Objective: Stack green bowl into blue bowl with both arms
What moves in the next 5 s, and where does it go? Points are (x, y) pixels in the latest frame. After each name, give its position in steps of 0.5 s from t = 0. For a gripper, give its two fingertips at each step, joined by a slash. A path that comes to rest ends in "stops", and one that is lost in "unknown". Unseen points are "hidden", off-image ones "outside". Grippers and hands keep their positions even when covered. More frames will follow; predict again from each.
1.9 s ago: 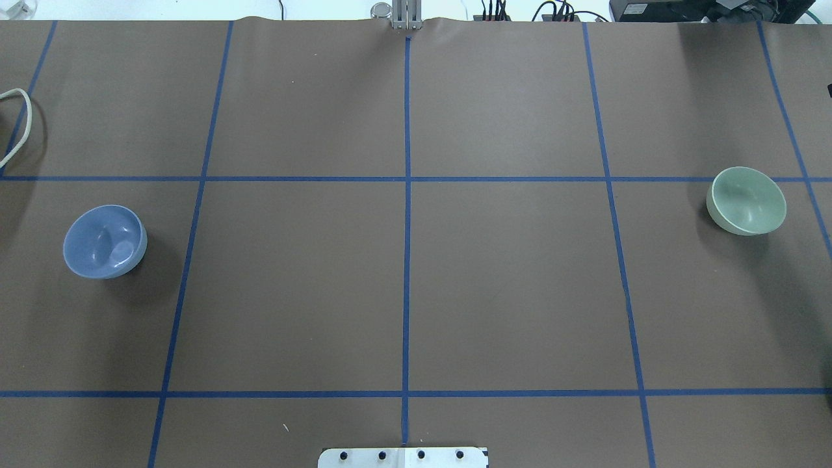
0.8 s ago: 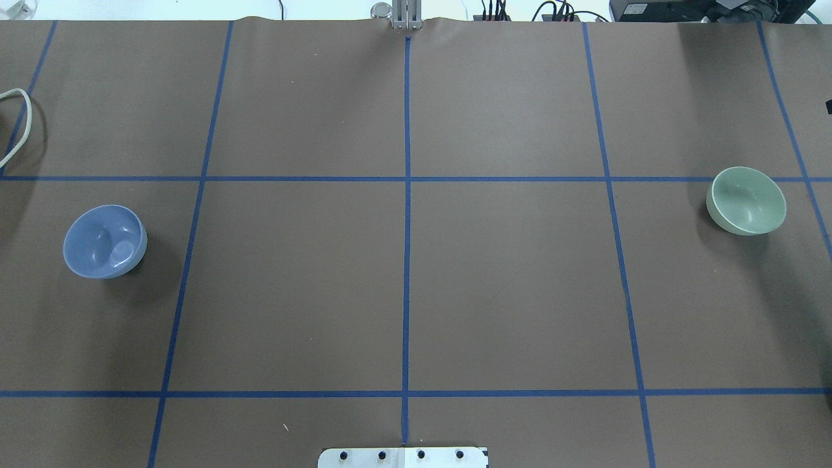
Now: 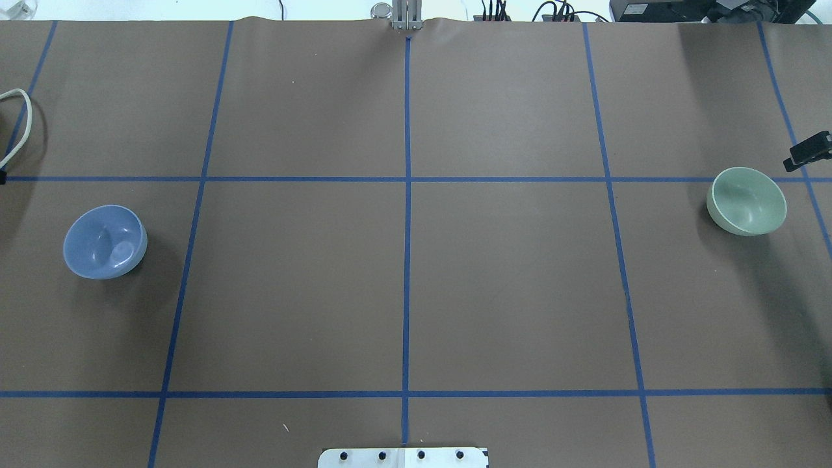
blue bowl: (105, 242) (105, 242) (105, 242) (105, 242) (105, 242) (105, 242) (116, 243) (121, 241) (125, 238) (135, 233) (197, 213)
green bowl: (746, 202) (746, 202) (746, 202) (746, 202) (746, 202) (746, 202) (746, 202) (743, 200) (738, 198) (732, 193) (701, 162)
robot's left gripper: outside (5, 197)/(52, 198) (62, 226)/(107, 225) (69, 231)/(114, 231) (70, 231)/(114, 231) (75, 231)/(114, 231) (89, 233)/(114, 233) (89, 233)/(112, 233) (97, 234)/(105, 234) (99, 234)/(101, 234) (112, 229)/(114, 229)
robot's right gripper: (789, 166)/outside (777, 189)/(822, 182) (770, 194)/(814, 187) (762, 199)/(806, 192) (751, 200)/(792, 191) (749, 199)/(785, 191) (749, 196)/(776, 191) (749, 196)/(775, 190) (758, 192)/(761, 192) (759, 193)/(761, 192) (747, 177)/(749, 177)

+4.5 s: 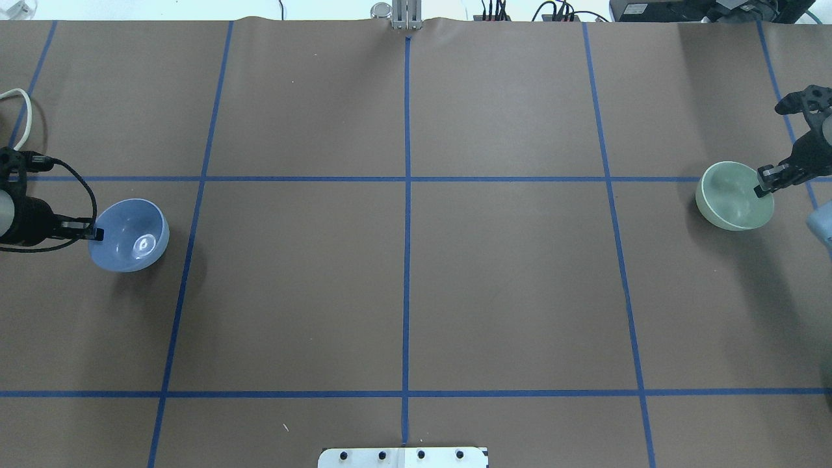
blue bowl: (129, 235) (191, 215) (253, 194) (319, 185) (393, 217) (405, 225) stops
green bowl: (734, 196) (704, 165) (673, 134) (629, 110) (541, 113) (507, 121) (490, 126) (439, 159) (392, 195) (387, 219) (401, 217)
robot's left gripper: (99, 234)/(101, 234) (109, 232)/(111, 232) (169, 186)/(172, 186) (287, 194)/(289, 193) (357, 224)/(360, 224) (369, 230)/(371, 230) (363, 229)/(378, 227) (225, 185)/(275, 183) (19, 138)/(69, 147) outside outside
robot's right gripper: (758, 193)/(761, 192) (748, 180)/(751, 180) (726, 139)/(728, 140) (663, 116)/(666, 116) (572, 126)/(574, 126) (542, 133)/(545, 134) (531, 134)/(534, 135) (483, 165)/(486, 166) (429, 207)/(432, 208) (424, 229)/(427, 230) (437, 224)/(439, 224)

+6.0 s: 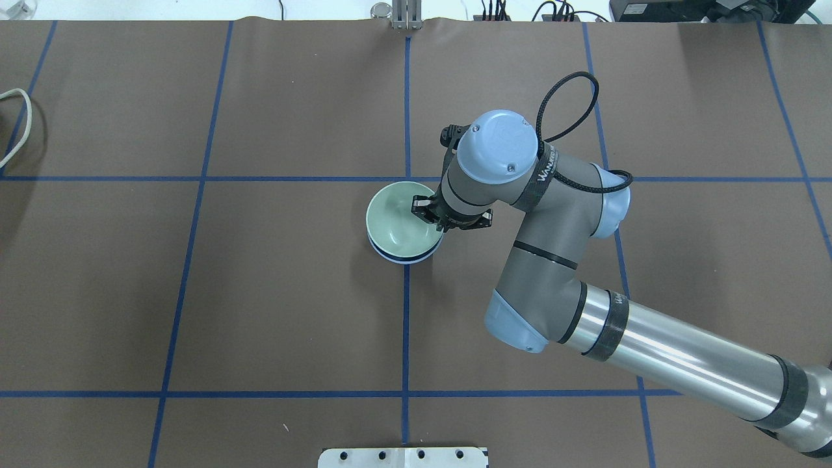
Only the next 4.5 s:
robot's right gripper: (440, 226)/(443, 227) (444, 229)/(447, 229) (441, 229)/(443, 229) (438, 228)/(442, 229) (422, 224)/(458, 229) (478, 139)/(526, 150) (641, 66)/(689, 67) (789, 48)/outside outside outside

